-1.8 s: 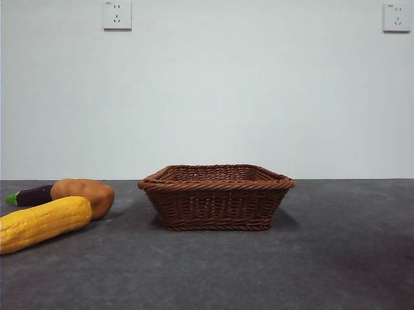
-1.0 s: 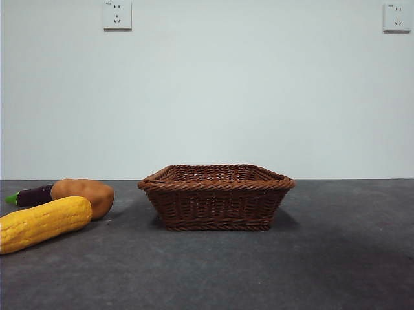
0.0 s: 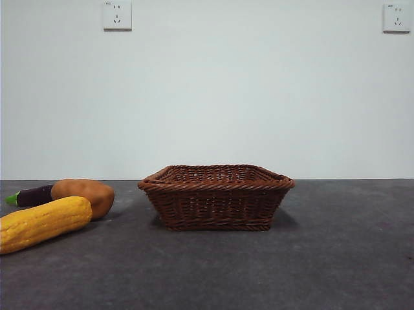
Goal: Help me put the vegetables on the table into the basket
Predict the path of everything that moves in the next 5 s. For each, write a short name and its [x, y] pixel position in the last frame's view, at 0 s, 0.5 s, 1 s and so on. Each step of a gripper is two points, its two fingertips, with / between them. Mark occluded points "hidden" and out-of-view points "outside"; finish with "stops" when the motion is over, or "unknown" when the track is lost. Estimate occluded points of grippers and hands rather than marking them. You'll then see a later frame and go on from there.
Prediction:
brown wicker basket: [216, 196] [216, 196] [216, 196] [216, 196] [216, 196] [216, 196] [216, 196] [229, 159] [273, 72] [298, 59] [295, 83]
left gripper: outside outside outside outside outside outside outside outside [38, 48]/[0, 48] [62, 149]/[13, 154] [79, 205]/[25, 206]
right gripper: outside outside outside outside [267, 101]/[318, 123] [256, 141]/[298, 154] [248, 182]/[276, 185] [265, 148]/[272, 149] [296, 57]/[304, 58] [322, 45]/[330, 47] [318, 70]/[325, 72]

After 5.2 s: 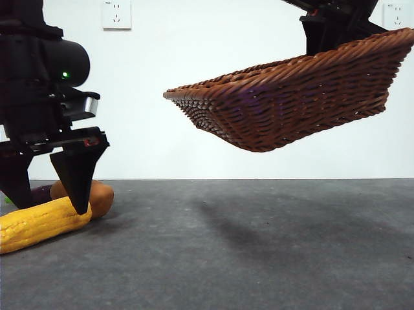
brown wicker basket: [291, 92] [291, 91] [294, 101] [252, 133] [223, 157] [229, 161] [267, 134] [325, 59] [335, 40] stops
yellow corn cob: [40, 225] [39, 226] [35, 118] [76, 18] [172, 100] [207, 159] [223, 170] hidden hidden hidden hidden
left gripper: [82, 214]/[27, 211] [70, 226]/[32, 216] [67, 121]/[34, 113] outside [232, 141]/[204, 129] [242, 141]/[200, 139] [185, 31]/[147, 54] [84, 101]/[73, 95] [79, 175]/[77, 171] [89, 194]/[84, 187] [89, 206]/[80, 198]
right gripper: [313, 79]/[321, 81] [313, 78]/[321, 80] [314, 89]/[322, 91] [280, 115]/[287, 117] [257, 123]/[265, 125] [255, 128]/[262, 130] [291, 110]/[298, 111] [359, 51]/[367, 53] [369, 29]/[376, 30] stops

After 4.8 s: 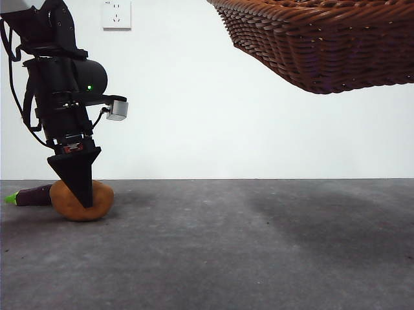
brown wicker basket: [334, 37] [334, 39] [336, 115] [275, 141] [276, 148] [271, 112] [267, 89] [267, 90] [268, 95] [287, 143] [268, 192]
yellow corn cob: hidden hidden [346, 115] [264, 134] [267, 143] [263, 110] [261, 88] [262, 89] [265, 93] [287, 152] [271, 197]
brown potato: [82, 200] [79, 196] [99, 28] [226, 68] [240, 106] hidden hidden hidden [245, 65] [259, 113] [241, 158]
purple eggplant: [58, 194] [58, 194] [58, 194] [58, 194] [58, 194] [58, 194] [58, 194] [58, 194] [55, 188] [90, 85] [161, 24]
left gripper: [88, 207]/[83, 199] [90, 201]/[76, 194] [115, 18]/[83, 26] [246, 63]/[208, 69] [245, 29]/[205, 65] [147, 38]/[115, 55] [79, 133]/[65, 129] [77, 201]/[69, 193] [72, 195]/[66, 187] [109, 89]/[98, 84] [179, 34]/[171, 25]
right gripper: [368, 26]/[376, 28] [368, 27]/[376, 29] [375, 99]/[383, 101] [312, 120]/[320, 123] [308, 124]/[316, 127] [306, 97]/[314, 100] [303, 77]/[311, 80] [301, 76]/[309, 78] [300, 78]/[308, 80] [313, 112]/[321, 115] [291, 151]/[299, 154]

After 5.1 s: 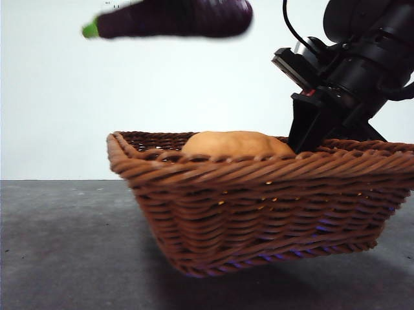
brown wicker basket: [265, 198] [258, 193] [243, 166] [287, 123] [334, 152] [341, 200] [342, 203] stops
yellow corn cob: [268, 201] [261, 197] [237, 167] hidden hidden hidden hidden hidden hidden hidden hidden
brown potato: [238, 163] [232, 157] [219, 136] [267, 100] [315, 135] [327, 186] stops
purple eggplant: [171, 18] [195, 126] hidden hidden [314, 178] [321, 189] [324, 190] stops
left gripper: [188, 29]/[181, 19] [207, 139]/[203, 128] outside outside outside outside outside outside outside outside outside
right gripper: [288, 156]/[296, 158] [281, 151]/[288, 154] [273, 135]/[281, 137] [318, 96]/[326, 99] [356, 129]/[363, 131] [363, 184]/[371, 186] [356, 159]/[390, 171] outside outside outside outside

